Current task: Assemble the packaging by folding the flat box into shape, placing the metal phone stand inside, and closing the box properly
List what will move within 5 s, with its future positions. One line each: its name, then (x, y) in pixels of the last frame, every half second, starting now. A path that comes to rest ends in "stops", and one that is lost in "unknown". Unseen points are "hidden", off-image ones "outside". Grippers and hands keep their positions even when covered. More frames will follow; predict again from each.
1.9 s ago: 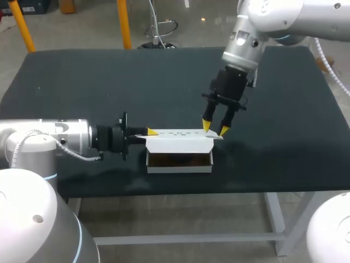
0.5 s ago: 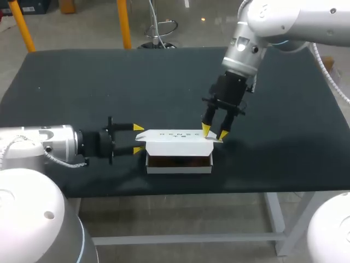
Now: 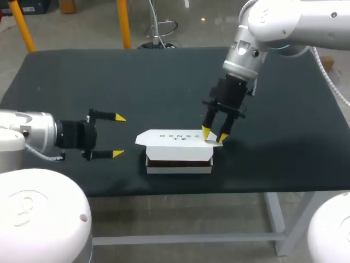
robot's left gripper: (119, 135) (111, 130) (123, 118) (129, 115) (133, 113) (139, 111) (142, 112) (143, 123) (145, 133) (145, 139) (147, 141)
robot's right gripper: (214, 138) (215, 141) (216, 143) (216, 142) (215, 142) (215, 143) (215, 144) (215, 145) stops

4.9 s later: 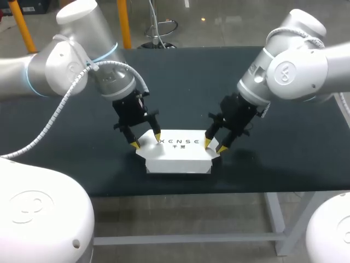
robot's left gripper: (147, 141) (147, 143) (148, 143) (148, 143) (148, 143) (147, 144) (147, 146) (146, 149) (145, 151) stops

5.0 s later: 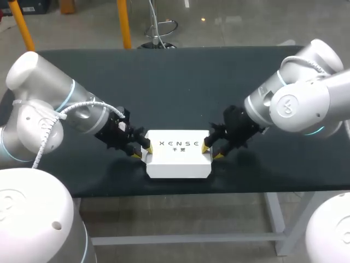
robot's left gripper: (144, 152) (144, 152) (145, 151) (148, 151) (148, 152) (148, 152) (149, 149) (147, 147) (147, 146) (148, 144) (148, 141)
robot's right gripper: (211, 153) (211, 154) (210, 155) (210, 154) (210, 153) (211, 150) (211, 149) (210, 147) (211, 146) (210, 144) (210, 141)

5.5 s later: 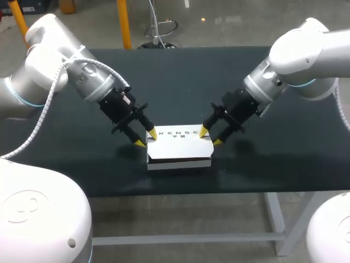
white cardboard box: (179, 147) (179, 147) (179, 146) (179, 145) (177, 144) (176, 143) (176, 142) (175, 142) stops
robot's left gripper: (148, 139) (147, 137) (148, 135) (147, 133) (146, 130) (145, 128) (145, 126) (144, 126) (144, 124) (145, 122) (145, 120)
robot's right gripper: (209, 139) (209, 137) (209, 135) (208, 133) (207, 130) (206, 128) (205, 126) (205, 126) (204, 126) (203, 124) (202, 123)

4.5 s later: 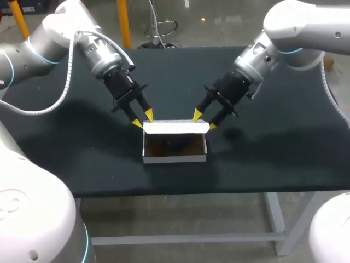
robot's left gripper: (145, 122) (145, 120) (143, 120) (143, 122) (143, 122) (143, 124) (143, 127) (142, 129) (141, 130) (140, 131) (137, 128)

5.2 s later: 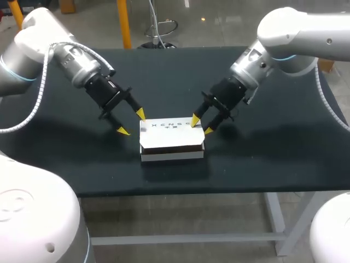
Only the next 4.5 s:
robot's left gripper: (133, 124) (131, 112) (141, 112) (142, 117) (151, 129) (148, 130) (154, 132) (156, 132) (158, 133) (160, 135)

